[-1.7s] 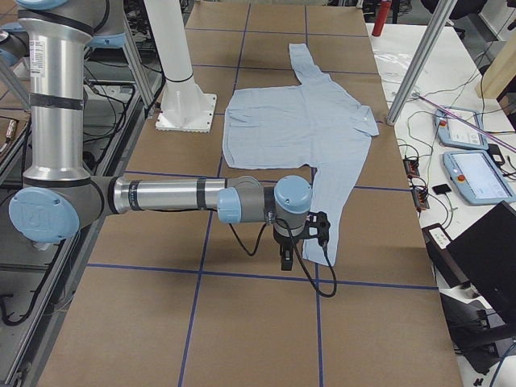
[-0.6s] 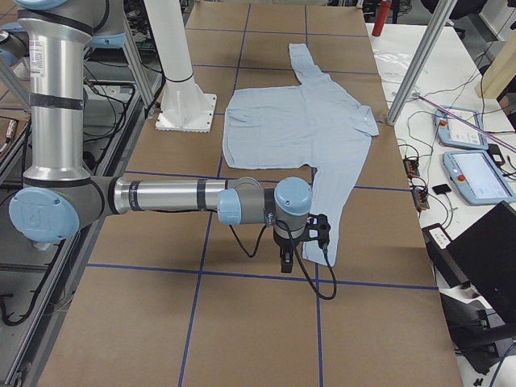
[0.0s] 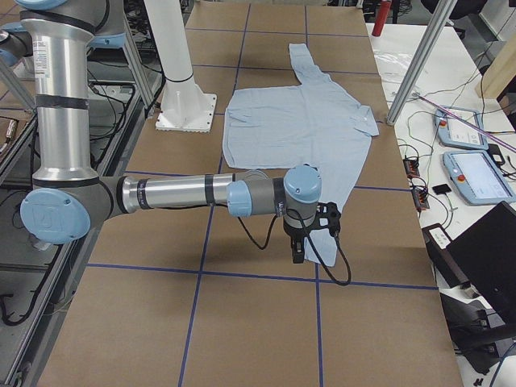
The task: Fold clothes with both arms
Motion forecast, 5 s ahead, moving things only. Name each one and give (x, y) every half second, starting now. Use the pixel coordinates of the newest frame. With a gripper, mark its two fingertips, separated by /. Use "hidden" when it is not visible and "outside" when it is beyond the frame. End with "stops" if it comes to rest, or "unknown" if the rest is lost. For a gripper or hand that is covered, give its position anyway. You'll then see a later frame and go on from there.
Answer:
robot's left gripper: outside outside outside outside outside (311, 1)/(303, 6) (312, 9)/(305, 14) stops
robot's right gripper: (294, 230)/(297, 258) (302, 212)/(308, 238) (307, 201)/(315, 224) (307, 192)/(317, 214) (306, 191)/(316, 213) (306, 192)/(316, 214) (311, 225)/(322, 247) (317, 238)/(325, 261) (315, 244)/(321, 265) (309, 250)/(313, 267) (306, 250)/(310, 265)

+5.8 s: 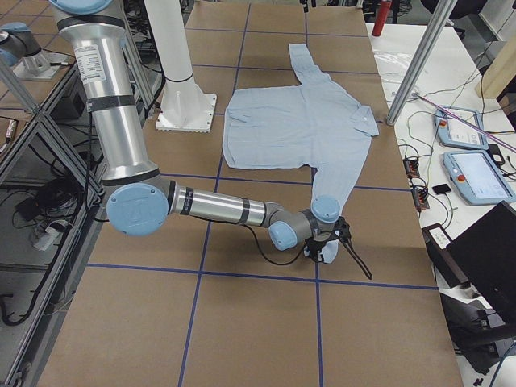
light blue long-sleeved shirt: (305, 135) (304, 133) (303, 130) (301, 126) (299, 123) stops
robot's left gripper: (314, 8)/(306, 13) (314, 9)/(307, 13) (314, 9)/(306, 13) (311, 11)/(305, 16) (307, 15)/(303, 22) (307, 18)/(303, 26) (307, 21)/(303, 29) (306, 24)/(302, 32) (304, 25)/(302, 33) (298, 39)/(298, 46) (293, 41)/(294, 47)
robot's right gripper: (310, 251)/(311, 257) (317, 246)/(317, 246) (324, 202)/(325, 202) (324, 133)/(324, 134) (321, 96)/(321, 97) (316, 89)/(316, 89) (310, 93)/(311, 94) (308, 83)/(313, 92) (306, 75)/(311, 88) (305, 88)/(309, 102) (303, 99)/(307, 113)

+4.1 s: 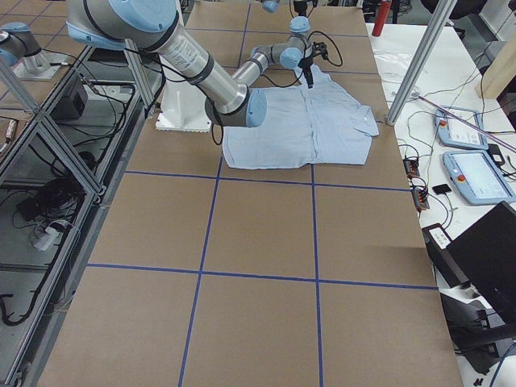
robot's left gripper: (304, 27)/(302, 34) (297, 40)/(298, 47) (293, 41)/(294, 47) (292, 42)/(293, 47) (292, 44)/(292, 47) (292, 46)/(292, 46) (294, 43)/(294, 43) (305, 43)/(305, 43) (314, 58)/(315, 58) (319, 74)/(320, 74) (322, 87)/(323, 87)
robot's right gripper: (306, 76)/(310, 88) (305, 91)/(308, 105) (303, 99)/(307, 113) (303, 100)/(307, 114) (303, 101)/(307, 115) (303, 101)/(307, 116) (302, 105)/(306, 120) (298, 122)/(302, 137) (286, 144)/(290, 160) (277, 152)/(280, 168) (274, 156)/(276, 173)

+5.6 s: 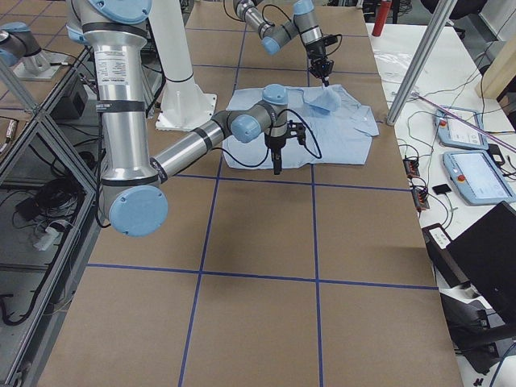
robot's left gripper: (326, 87)/(327, 87) (323, 91)/(324, 91) (312, 115)/(313, 115) (304, 122)/(310, 122) (297, 111)/(305, 111) (282, 85)/(287, 88) (277, 77)/(281, 79) stops
robot's right gripper: (274, 157)/(277, 174) (275, 159)/(277, 176) (276, 159)/(278, 176) (277, 157)/(279, 174) (278, 153)/(280, 171) (264, 148)/(264, 166) (242, 154)/(241, 169) (237, 159)/(236, 171) (237, 162)/(236, 173) (237, 166)/(236, 171) (236, 167)/(236, 167)

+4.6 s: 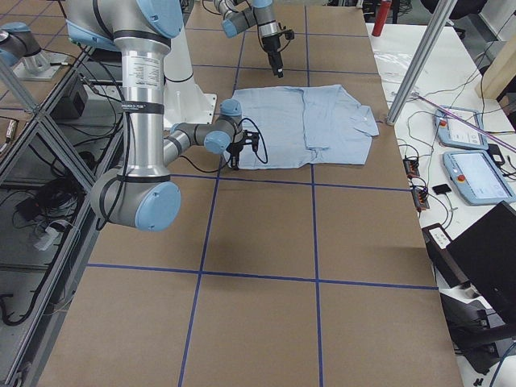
robot's left gripper: (277, 76)/(281, 78) (275, 77)/(280, 79) (255, 78)/(259, 85) (242, 79)/(245, 88) (239, 82)/(241, 91) (237, 85)/(239, 94) (234, 88)/(237, 95) (235, 90)/(237, 95) stops
robot's right gripper: (236, 167)/(236, 170) (236, 165)/(236, 166) (237, 163)/(237, 163) stops

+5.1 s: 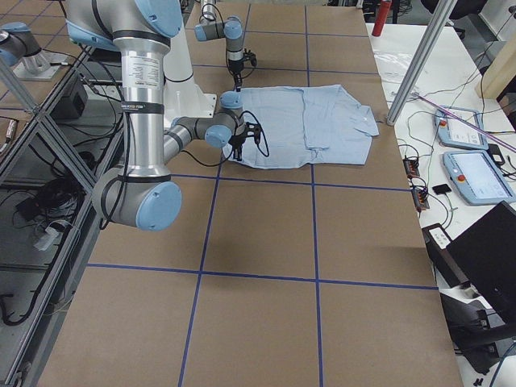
light blue long-sleeved shirt: (298, 127) (300, 126) (304, 125) (309, 125) (314, 124) (319, 123) (326, 121) (331, 120) (332, 122) stops
robot's left gripper: (238, 92)/(238, 92) (239, 88)/(239, 88) (245, 86)/(245, 86) (253, 79)/(253, 79) (264, 69)/(264, 69) (280, 64)/(280, 64) (306, 64)/(307, 64) (325, 63)/(325, 63) (330, 69)/(330, 69) (333, 73)/(333, 73) (332, 71)/(336, 73)
robot's right gripper: (240, 160)/(240, 160) (245, 156)/(245, 156) (254, 152)/(254, 152) (262, 147)/(262, 148) (278, 141)/(278, 141) (304, 132)/(304, 132) (332, 130)/(332, 130) (348, 134)/(348, 134) (354, 141)/(354, 141) (357, 141)/(357, 141) (357, 139)/(356, 144)

